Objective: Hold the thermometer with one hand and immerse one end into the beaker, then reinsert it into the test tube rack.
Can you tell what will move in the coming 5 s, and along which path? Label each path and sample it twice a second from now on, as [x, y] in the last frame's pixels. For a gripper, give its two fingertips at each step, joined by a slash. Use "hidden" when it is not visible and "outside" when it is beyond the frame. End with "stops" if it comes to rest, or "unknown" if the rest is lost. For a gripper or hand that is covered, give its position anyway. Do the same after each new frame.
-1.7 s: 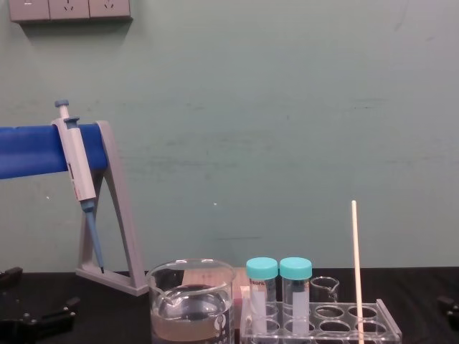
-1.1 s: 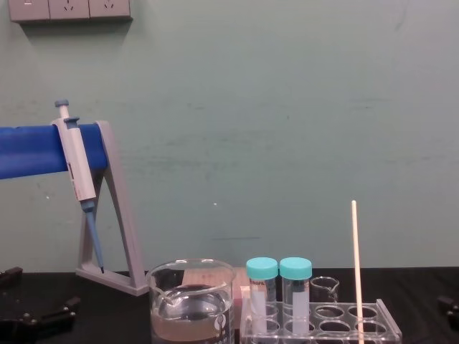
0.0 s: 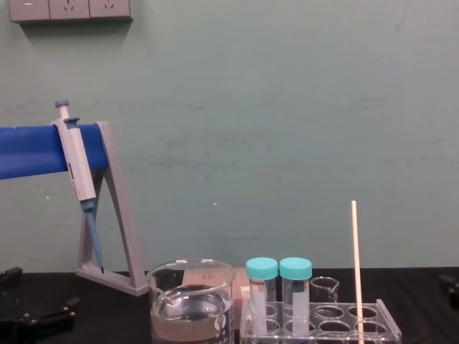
thin white thermometer rod: [358, 288] [358, 288] [358, 288] [358, 288] [358, 288] [358, 288] [358, 288] [356, 287] [356, 279] [362, 258] [328, 204]
right gripper: [443, 282]/[458, 289] [417, 262]/[444, 274] [391, 241]/[429, 259] [358, 235]/[396, 252] [329, 237]/[366, 252] [319, 236]/[351, 250] [325, 237]/[344, 245] [335, 238]/[342, 241] [338, 231]/[343, 232] [341, 208]/[345, 208] [308, 154]/[312, 154]

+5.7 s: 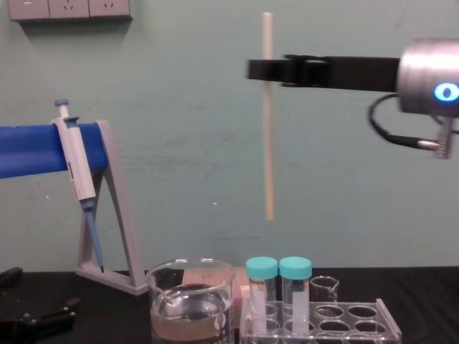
thin white thermometer rod: [268, 117] [191, 155] [178, 197] [186, 219] [189, 240] stops
right gripper: [250, 70]/[254, 70] [169, 110]/[174, 109] [157, 153]/[163, 150] [166, 176]/[173, 173] [169, 196]/[175, 193] stops

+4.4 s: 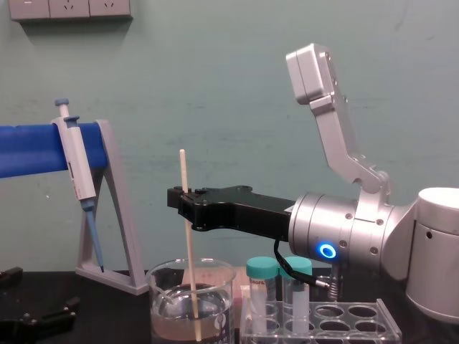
thin white thermometer rod: [189, 242] [189, 242] [189, 242] [189, 242] [189, 242] [189, 242] [192, 225] [195, 203] [197, 181] [240, 93] [355, 107]
right gripper: [169, 199]/[176, 195] [169, 199]/[176, 195] [169, 199]/[176, 195] [169, 199]/[176, 195] [169, 199]/[176, 195] [169, 199]/[176, 195] [172, 180]/[178, 177] [175, 158]/[181, 155] [179, 135]/[184, 133] [225, 45]/[230, 45] [341, 58]/[346, 57]

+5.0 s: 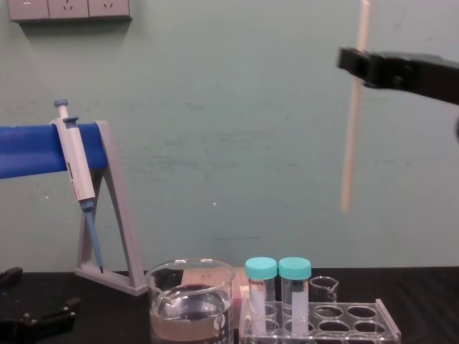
thin white thermometer rod: [355, 107] [379, 166] [376, 178] [373, 191] [370, 204] [363, 219] [357, 233] [356, 246] [357, 257] [357, 268] [356, 281]
right gripper: [341, 58]/[346, 57] [365, 118]/[372, 116] [361, 131]/[368, 129] [358, 145]/[365, 142] [354, 158]/[361, 156] [347, 173]/[354, 170] [341, 187]/[348, 184] [338, 200]/[347, 197] [336, 212]/[347, 208] [334, 223]/[347, 220] [328, 227]/[354, 221]

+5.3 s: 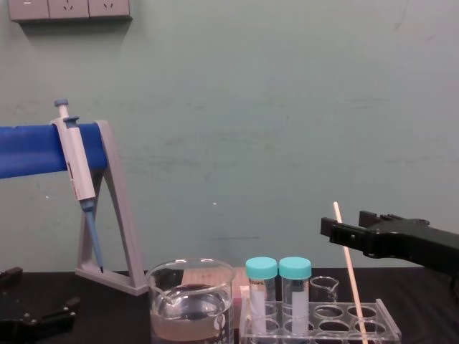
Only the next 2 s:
right gripper: [323, 226]/[361, 219] [366, 219]/[423, 207] [411, 263]/[458, 257] [408, 260]/[458, 255] [407, 258]/[458, 254]

